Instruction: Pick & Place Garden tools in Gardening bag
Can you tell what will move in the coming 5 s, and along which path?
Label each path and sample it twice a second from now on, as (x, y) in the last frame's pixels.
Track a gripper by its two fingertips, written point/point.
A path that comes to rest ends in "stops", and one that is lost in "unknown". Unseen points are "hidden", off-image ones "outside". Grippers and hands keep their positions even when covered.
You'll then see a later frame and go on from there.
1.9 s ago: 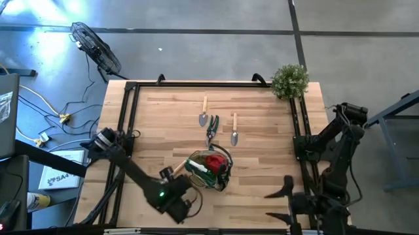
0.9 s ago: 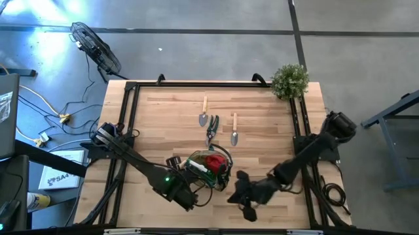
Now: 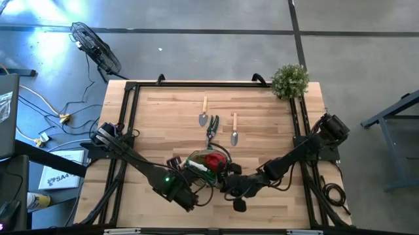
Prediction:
green gardening bag: (208, 168) (208, 163) (212, 159) (213, 159) (213, 159) (213, 159) (216, 158) (219, 158) stops
robot's left gripper: (189, 176)/(189, 176) (192, 184)/(192, 184) (194, 190)/(194, 190) (183, 182)/(183, 182) (177, 154)/(177, 154) (177, 150)/(177, 150) (197, 167)/(197, 167) (198, 180)/(198, 180) (180, 148)/(180, 148) (179, 114)/(179, 114) (202, 108)/(202, 108)
robot's right gripper: (220, 191)/(220, 191) (225, 174)/(225, 174) (238, 156)/(238, 156) (240, 176)/(240, 176) (230, 189)/(230, 189) (224, 179)/(224, 179) (230, 162)/(230, 162) (242, 152)/(242, 152) (250, 178)/(250, 178) (253, 187)/(253, 187) (252, 187)/(252, 187)

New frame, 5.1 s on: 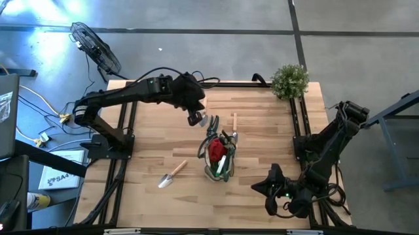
robot's left gripper: (204, 108)/(204, 108) (207, 97)/(207, 97) (204, 92)/(206, 96) (201, 89)/(208, 97) (202, 108)/(208, 114) (207, 115)/(213, 121) (216, 121)/(221, 127) stops
robot's right gripper: (251, 187)/(251, 187) (247, 176)/(247, 176) (237, 170)/(237, 170) (234, 172)/(234, 172) stops

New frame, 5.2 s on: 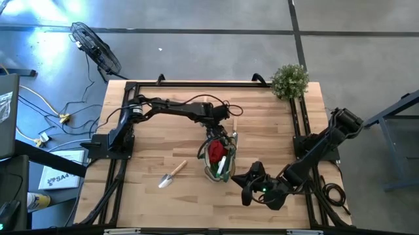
dark green pruning shears: (212, 131) (212, 131) (210, 128) (203, 132) (194, 141) (187, 153) (192, 181) (202, 184) (209, 172) (213, 164) (216, 162)
robot's left gripper: (214, 124)/(219, 131) (214, 124)/(219, 130) (216, 129)/(216, 131) (212, 122)/(212, 123) (204, 114)/(205, 116) (187, 163)/(188, 166) (190, 195)/(191, 198) (208, 188)/(210, 190) (217, 173)/(219, 174) (220, 162)/(222, 163) (222, 154)/(224, 155)
robot's right gripper: (231, 177)/(231, 177) (231, 179)/(231, 179) (231, 179)/(231, 179) (231, 179)/(231, 179) (231, 180)/(231, 180) (234, 173)/(234, 173) (232, 179)/(232, 179) (259, 198)/(259, 198) (279, 199)/(279, 199) (289, 207)/(289, 207) (291, 208)/(291, 208)

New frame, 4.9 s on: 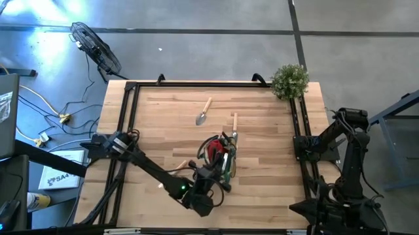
dark green pruning shears: (217, 162) (215, 163) (216, 163) (219, 163) (221, 162) (222, 163) (218, 166) (219, 166) (222, 164) (221, 164) (220, 172)
robot's left gripper: (222, 156)/(224, 157) (220, 160)/(222, 162) (221, 161)/(223, 163) (224, 155)/(226, 157) (227, 156)/(229, 157) (225, 162)/(227, 163) (222, 166)/(224, 168) (224, 166)/(225, 167) (226, 163)/(228, 164) (225, 163)/(227, 164) (225, 173)/(227, 174)

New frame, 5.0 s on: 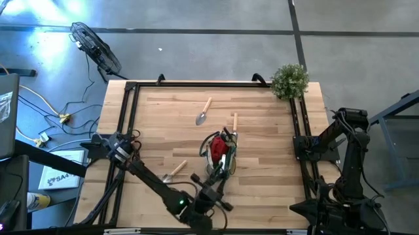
dark green pruning shears: (220, 172) hidden hidden hidden (255, 232) (258, 230) (260, 228) (263, 226) (264, 227) (269, 230) (278, 208)
robot's left gripper: (225, 173)/(227, 174) outside outside outside outside outside outside outside (262, 234)/outside (270, 216)/(257, 228) (266, 200)/(258, 217)
robot's right gripper: (291, 209)/(291, 209) (300, 216)/(300, 216) outside outside/(279, 231) outside/(265, 228) outside/(260, 222) (262, 231)/(259, 215) (259, 220)/(259, 217) (259, 220)/(259, 217) outside/(273, 234) (280, 206)/(281, 204)

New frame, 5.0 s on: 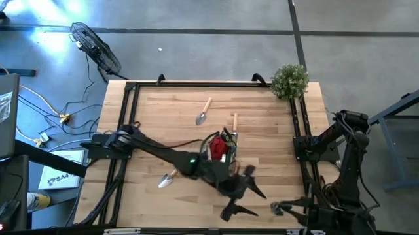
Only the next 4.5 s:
dark green pruning shears: (278, 208) (251, 202) (214, 195) (202, 186) (201, 182) (202, 179) (202, 179) (201, 178) (202, 178) (206, 181)
robot's left gripper: (266, 200)/(258, 217) (213, 171)/(216, 190) (182, 180)/(182, 198) (157, 183)/(157, 200) (148, 192)/(147, 210) stops
robot's right gripper: (280, 206)/(281, 204) (254, 198)/(255, 196) (212, 196)/(213, 194) (205, 181)/(206, 180) (204, 180)/(206, 179) (204, 175)/(206, 174) (204, 176)/(206, 175) (203, 174)/(205, 173) (204, 175)/(205, 174) (208, 181)/(209, 180)

